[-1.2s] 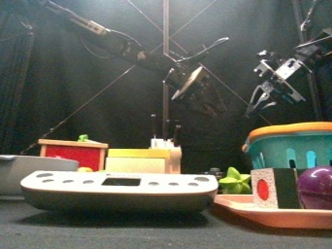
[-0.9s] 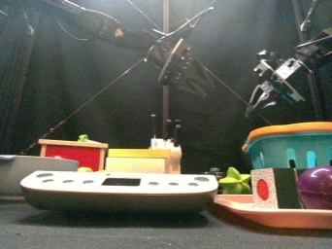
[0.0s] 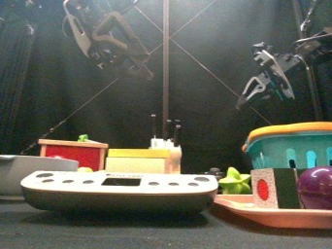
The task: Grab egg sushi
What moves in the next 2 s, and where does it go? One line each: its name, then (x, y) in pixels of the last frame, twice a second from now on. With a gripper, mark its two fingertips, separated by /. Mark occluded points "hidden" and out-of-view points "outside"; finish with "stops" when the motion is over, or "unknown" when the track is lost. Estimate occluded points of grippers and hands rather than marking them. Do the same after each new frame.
left gripper: (148, 80)/(153, 77) (139, 70)/(143, 67) (141, 130)/(147, 128) (148, 153)/(154, 151) (148, 164)/(154, 162)
right gripper: (237, 108)/(239, 109) (231, 101)/(233, 102) (229, 95)/(231, 97) stops

